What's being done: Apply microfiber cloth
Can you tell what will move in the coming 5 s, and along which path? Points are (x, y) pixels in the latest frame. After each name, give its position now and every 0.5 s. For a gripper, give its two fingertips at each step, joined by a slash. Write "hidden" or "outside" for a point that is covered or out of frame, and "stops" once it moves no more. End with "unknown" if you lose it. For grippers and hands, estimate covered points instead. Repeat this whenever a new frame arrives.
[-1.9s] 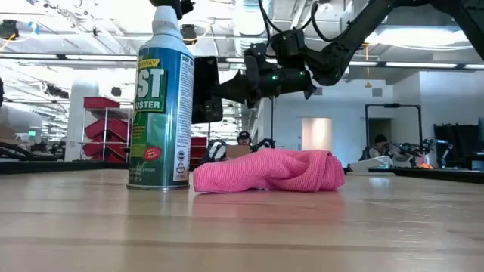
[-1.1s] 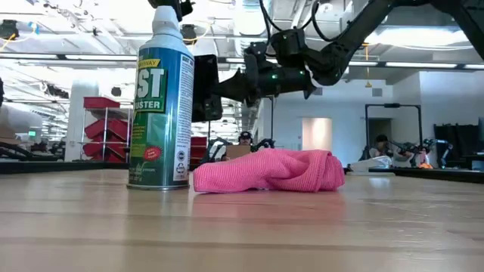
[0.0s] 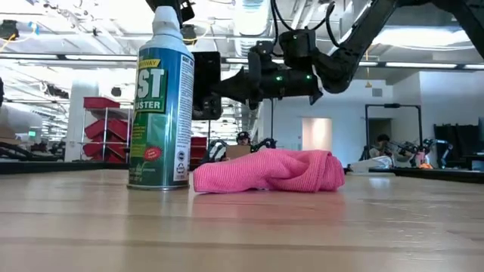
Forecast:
black smartphone: (203, 86) (204, 86) (236, 78) (268, 70) (292, 67) (299, 69) (300, 69) (301, 71) (304, 65) (304, 52) (298, 44)
pink microfiber cloth: (271, 172) (271, 172) (271, 172) (271, 172) (271, 172) (271, 172) (270, 172) (270, 174) (277, 145) (287, 81) (294, 33)
left gripper: (163, 17)/(178, 29) (163, 19)/(180, 32) outside outside outside (268, 107)/(272, 74) (275, 131)/(280, 103) (264, 168)/(269, 156) (267, 145)/(270, 140) (276, 77)/(280, 73) (288, 31)/(291, 29)
right gripper: (209, 89)/(213, 86) (211, 89)/(215, 86) (242, 81)/(246, 78) (273, 72)/(277, 69) (298, 68)/(301, 65) (306, 70)/(310, 66) (306, 70)/(310, 67) (307, 71)/(311, 68) (311, 65)/(314, 62) (311, 53)/(314, 50) (306, 46)/(309, 43)

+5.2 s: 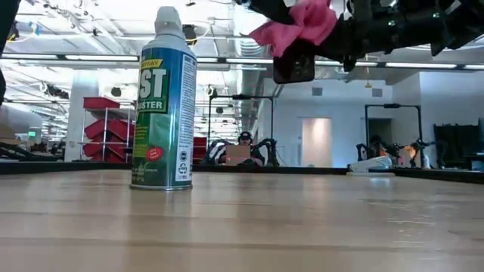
black smartphone: (294, 43) (294, 44) (295, 43) (295, 40) (295, 37) (295, 36) (296, 41) (296, 36) (295, 32) stops
pink microfiber cloth: (296, 26) (296, 16) (297, 24) (294, 30) (286, 16) (277, 29) (273, 21) (281, 27) (285, 31) (284, 24) (260, 13)
left gripper: (294, 24)/(297, 22) (295, 15)/(298, 13) (298, 27)/(301, 24) (293, 34)/(296, 29) (282, 14)/(285, 12) (275, 21)/(278, 19) (273, 12)/(276, 10) (283, 19)/(285, 16) (289, 26)/(291, 23) (287, 20)/(289, 17) (287, 10)/(289, 8)
right gripper: (302, 46)/(306, 43) (301, 47)/(305, 44) (301, 45)/(305, 42) (303, 42)/(306, 39) (302, 39)/(305, 36) (302, 38)/(305, 35) (302, 42)/(305, 39) (304, 38)/(307, 36) (305, 35)/(307, 32) stops

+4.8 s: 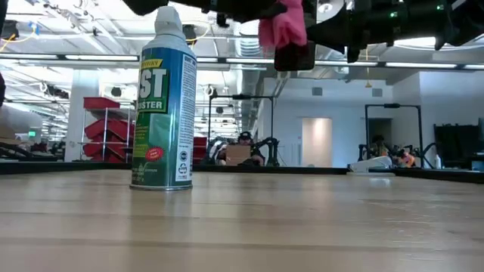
black smartphone: (295, 30) (301, 32) (310, 38) (316, 42) (320, 43) (324, 44) (326, 43) (332, 40) (334, 40) (343, 42) (351, 76)
pink microfiber cloth: (284, 17) (225, 6) (168, 48) (137, 97) (123, 127) (122, 154) (141, 154) (162, 121) (169, 144) (167, 168) (167, 168)
left gripper: (287, 10)/(289, 8) outside (143, 63)/(147, 61) (137, 83)/(141, 81) (126, 116)/(130, 113) (127, 147)/(131, 144) (139, 152)/(146, 148) (142, 123)/(157, 115) (131, 104)/(160, 97) (110, 80)/(149, 69) (96, 88)/(134, 69)
right gripper: (304, 33)/(307, 31) (308, 35)/(312, 32) (316, 40)/(320, 37) (323, 43)/(327, 40) (328, 44)/(332, 41) (331, 44)/(335, 41) (333, 43)/(337, 40) (338, 40)/(342, 37) (341, 42)/(345, 39) (349, 42)/(352, 39) (358, 75)/(361, 72)

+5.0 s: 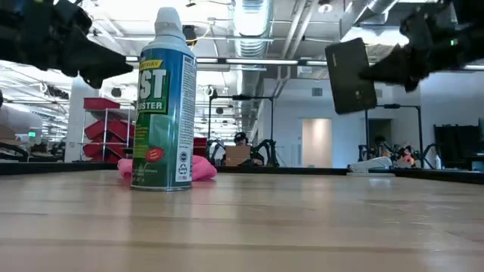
black smartphone: (351, 76) (355, 108) (364, 140) (368, 169) (368, 180) stops
left gripper: (96, 88)/(134, 69) (94, 89)/(131, 71) (94, 89)/(131, 70) (94, 89)/(132, 71) (95, 87)/(131, 70) (98, 84)/(130, 66) (97, 90)/(129, 73) (96, 91)/(130, 75) (95, 87)/(131, 73) (95, 91)/(130, 79) (93, 98)/(130, 89)
right gripper: (358, 75)/(361, 72) (363, 107)/(367, 104) (370, 141)/(373, 138) (375, 156)/(371, 150) (370, 140)/(366, 134) (359, 110)/(362, 108) (369, 66)/(404, 90) (380, 64)/(411, 97) (378, 66)/(413, 106) stops

